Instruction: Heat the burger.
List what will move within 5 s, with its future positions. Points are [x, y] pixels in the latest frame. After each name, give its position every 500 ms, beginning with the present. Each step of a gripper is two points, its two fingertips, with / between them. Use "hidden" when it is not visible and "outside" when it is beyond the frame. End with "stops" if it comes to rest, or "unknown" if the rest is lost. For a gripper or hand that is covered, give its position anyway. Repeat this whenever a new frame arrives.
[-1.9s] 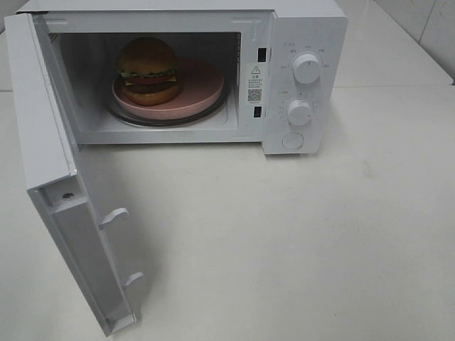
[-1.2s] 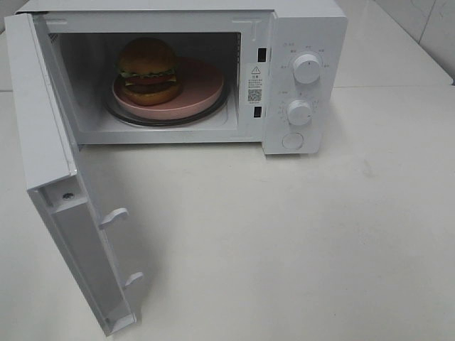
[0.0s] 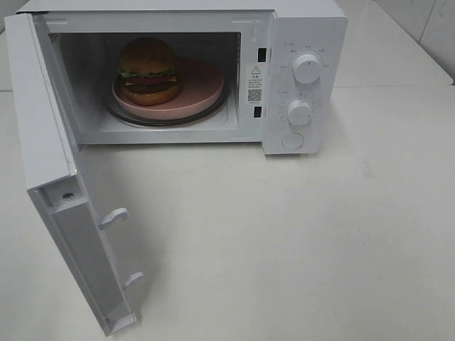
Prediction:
white microwave door: [65, 162] [65, 162] [65, 162] [65, 162] [65, 162] [65, 162] [65, 162] [72, 159] [105, 143] [135, 120] [150, 97]
left gripper: outside outside outside outside outside outside outside outside outside [86, 96]/[95, 99] [132, 76]/[142, 78]

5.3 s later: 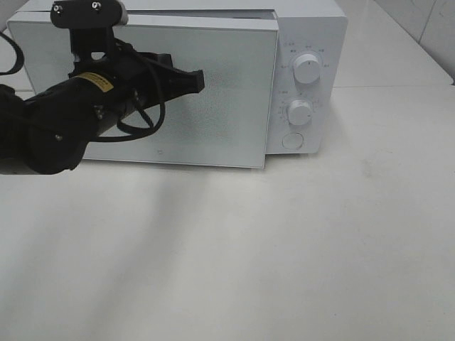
left gripper: [159, 63]/[168, 65] [191, 55]/[200, 57] [200, 55]/[210, 58] [158, 97]/[168, 95] [116, 138]/[125, 132] [74, 179]/[83, 169] outside outside outside outside outside

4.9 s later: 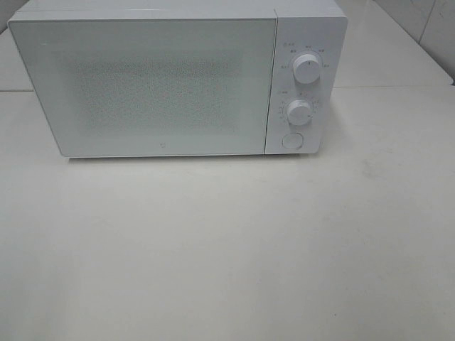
right gripper: outside outside outside outside outside outside [434, 53]/[454, 55] [403, 75]/[445, 79] [363, 104]/[432, 107] [323, 132]/[419, 136] [295, 133]/[397, 137]

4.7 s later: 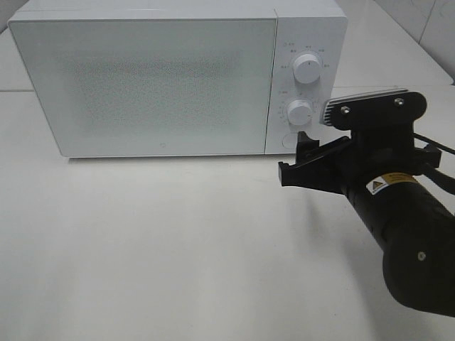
right gripper: [301, 137]/[404, 141] [290, 131]/[392, 135] [290, 130]/[392, 135] [296, 114]/[395, 122] [273, 126]/[364, 129] [268, 117]/[351, 119] [271, 112]/[338, 112] [280, 112]/[324, 112] [287, 112]/[312, 113] [289, 108]/[310, 117] [295, 102]/[304, 123]

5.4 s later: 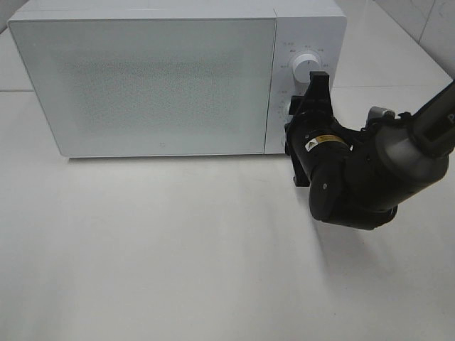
right gripper: [300, 101]/[299, 124] [300, 101]/[299, 124] [300, 100]/[298, 126] [300, 97]/[298, 136] [300, 96]/[299, 146] [296, 97]/[310, 158] [282, 139]/[301, 174] [278, 170]/[304, 185] [351, 153]/[386, 168] [417, 164]/[451, 181] outside

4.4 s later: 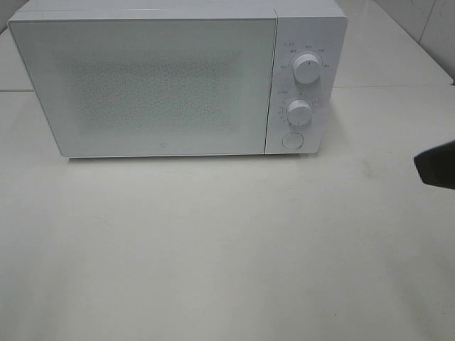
right gripper: [417, 164]/[451, 181] outside outside outside outside outside outside [405, 88]/[454, 92] [375, 117]/[450, 122] [324, 150]/[425, 154] [304, 148]/[401, 166]

